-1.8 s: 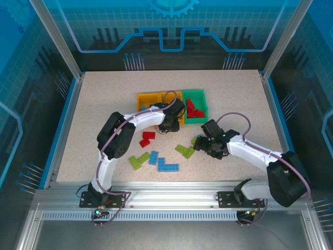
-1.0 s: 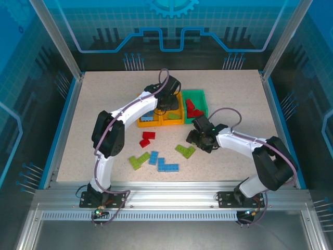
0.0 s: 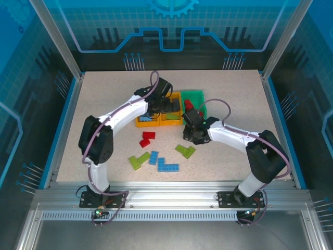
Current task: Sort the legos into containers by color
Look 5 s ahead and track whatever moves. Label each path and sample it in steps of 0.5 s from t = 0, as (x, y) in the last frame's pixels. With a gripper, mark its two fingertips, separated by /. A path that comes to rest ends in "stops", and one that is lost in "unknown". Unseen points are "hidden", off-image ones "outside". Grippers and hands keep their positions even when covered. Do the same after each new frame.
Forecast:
long red lego brick: (149, 135) (149, 135) (149, 135) (150, 135) (154, 134) (170, 122) (191, 107) (197, 108) hidden hidden (200, 110)
small blue lego brick: hidden hidden (200, 137) (200, 137) (200, 137) (200, 137) (200, 137) (200, 137) hidden hidden (152, 106)
robot's left gripper: (158, 111)/(175, 108) (142, 129)/(160, 126) (141, 135)/(158, 133) (144, 134)/(160, 133) (147, 134)/(158, 133) (165, 120)/(176, 119) (188, 102)/(198, 101) (185, 103)/(201, 98) (168, 103)/(182, 94) (134, 128)/(150, 120) (131, 143)/(148, 137)
robot's right gripper: (187, 136)/(191, 137) (175, 112)/(178, 113) (167, 105)/(175, 106) (170, 109)/(183, 110) (193, 108)/(206, 111) (203, 112)/(216, 116) (202, 130)/(215, 132) (196, 139)/(207, 139) (195, 135)/(199, 134) (162, 105)/(166, 105) (149, 103)/(153, 103)

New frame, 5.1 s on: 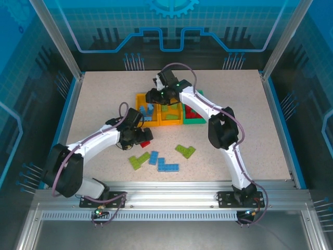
small red lego brick: (145, 143) (145, 143) (143, 143) (143, 142) (150, 139) (165, 134) (177, 131) (177, 131) (177, 131) (176, 131) (179, 129)
robot's left gripper: (131, 145)/(148, 139) (134, 144)/(152, 140) (135, 144)/(149, 143) (137, 143)/(146, 143) (150, 136)/(158, 136) (175, 114)/(182, 113) (165, 124)/(181, 121) (141, 125)/(158, 119) (131, 132)/(148, 125) (130, 133)/(146, 126) (130, 134)/(146, 128)
robot's right gripper: (147, 101)/(153, 102) (146, 104)/(157, 105) (168, 99)/(180, 102) (198, 111)/(211, 115) (204, 113)/(217, 117) (208, 117)/(220, 121) (195, 123)/(208, 126) (177, 132)/(190, 136) (171, 128)/(183, 131) (172, 128)/(180, 130) (177, 129)/(181, 129)

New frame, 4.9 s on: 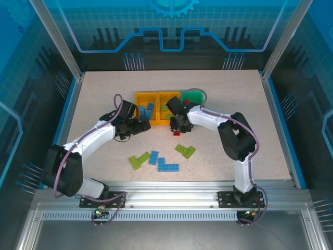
small red lego brick: (176, 132) (187, 118) (192, 106) (192, 109) (192, 110) stops
robot's left gripper: (130, 133)/(146, 127) (130, 135)/(147, 128) (131, 136)/(147, 130) (131, 138)/(147, 131) (134, 144)/(151, 139) (139, 154)/(157, 150) (145, 159)/(158, 158) (140, 160)/(158, 157) (123, 154)/(140, 146) (121, 155)/(138, 147) (120, 156)/(137, 147)
robot's right gripper: (175, 130)/(179, 130) (186, 116)/(190, 116) (189, 101)/(198, 101) (191, 106)/(203, 107) (186, 106)/(197, 108) (185, 100)/(197, 102) (188, 100)/(201, 101) (181, 134)/(193, 128) (173, 164)/(177, 150) (169, 171)/(171, 156) (168, 171)/(169, 163)

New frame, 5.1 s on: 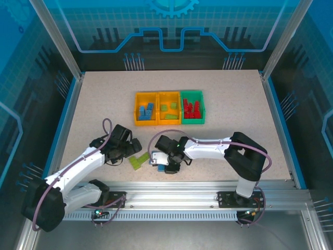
long green lego brick: (135, 162) (135, 162) (135, 162) (135, 162) (135, 162) (134, 163) (131, 165) (134, 150) (154, 117) (167, 109) (170, 107)
robot's left gripper: (120, 156)/(137, 148) (120, 156)/(137, 148) (120, 158)/(136, 150) (123, 165)/(139, 156) (125, 169)/(139, 158) (126, 169)/(137, 159) (126, 169)/(132, 163) (130, 152)/(135, 148) (155, 110)/(161, 107) (163, 102)/(171, 99) (160, 103)/(175, 97)
robot's right gripper: (168, 170)/(169, 163) (159, 137)/(161, 132) (149, 101)/(154, 100) (146, 99)/(155, 99) (148, 100)/(160, 100) (173, 93)/(185, 94) (190, 100)/(203, 102) (195, 121)/(207, 122) (184, 144)/(197, 141) (179, 151)/(190, 143) (176, 151)/(185, 142)

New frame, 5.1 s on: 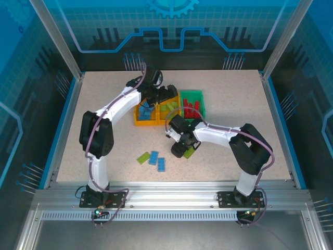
long green lego brick: hidden hidden (176, 116) (167, 110) (163, 114) stops
long blue lego brick: (153, 158) (153, 158) (153, 158) (153, 158) (153, 158) (154, 158) (155, 157) (158, 154) (155, 133) (147, 104) (145, 112)
robot's left gripper: (159, 103)/(174, 96) (147, 112)/(161, 103) (138, 131)/(154, 125) (145, 142)/(161, 141) (147, 152)/(161, 152) (148, 153)/(159, 154) (152, 153)/(159, 153) (156, 148)/(162, 148) (152, 126)/(157, 126) (144, 98)/(150, 97) (139, 100)/(153, 97)
robot's right gripper: (177, 153)/(184, 144) (178, 150)/(181, 146) (173, 119)/(178, 117) (168, 103)/(174, 103) (165, 104)/(177, 104) (174, 104)/(187, 104) (187, 111)/(201, 112) (192, 114)/(205, 115) (192, 124)/(205, 125) (174, 148)/(186, 137) (164, 165)/(170, 148)

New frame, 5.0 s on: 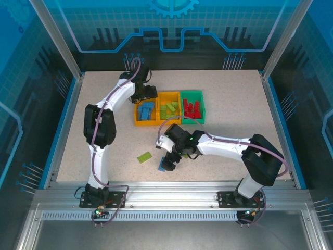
long blue lego brick: (163, 164) hidden hidden hidden hidden (150, 109) (151, 111) (151, 113) stops
long green lego brick: (144, 157) (144, 157) (144, 157) (144, 157) (144, 157) (144, 157) (143, 158) (142, 159) (142, 158) (153, 138) (170, 108)
robot's left gripper: (139, 100)/(153, 97) (136, 100)/(153, 94) (130, 115)/(146, 108) (119, 126)/(136, 119) (123, 147)/(141, 141) (134, 156)/(151, 151) (135, 161)/(152, 156) (135, 162)/(151, 154) (136, 161)/(147, 156) (153, 136)/(164, 132) (162, 107)/(173, 104)
robot's right gripper: (164, 164)/(171, 148) (160, 173)/(165, 156) (161, 168)/(163, 158) (152, 149)/(156, 140) (145, 110)/(152, 103) (144, 106)/(153, 101) (142, 106)/(155, 100) (157, 103)/(172, 97) (185, 110)/(201, 106) (187, 137)/(203, 133) (180, 154)/(194, 145)

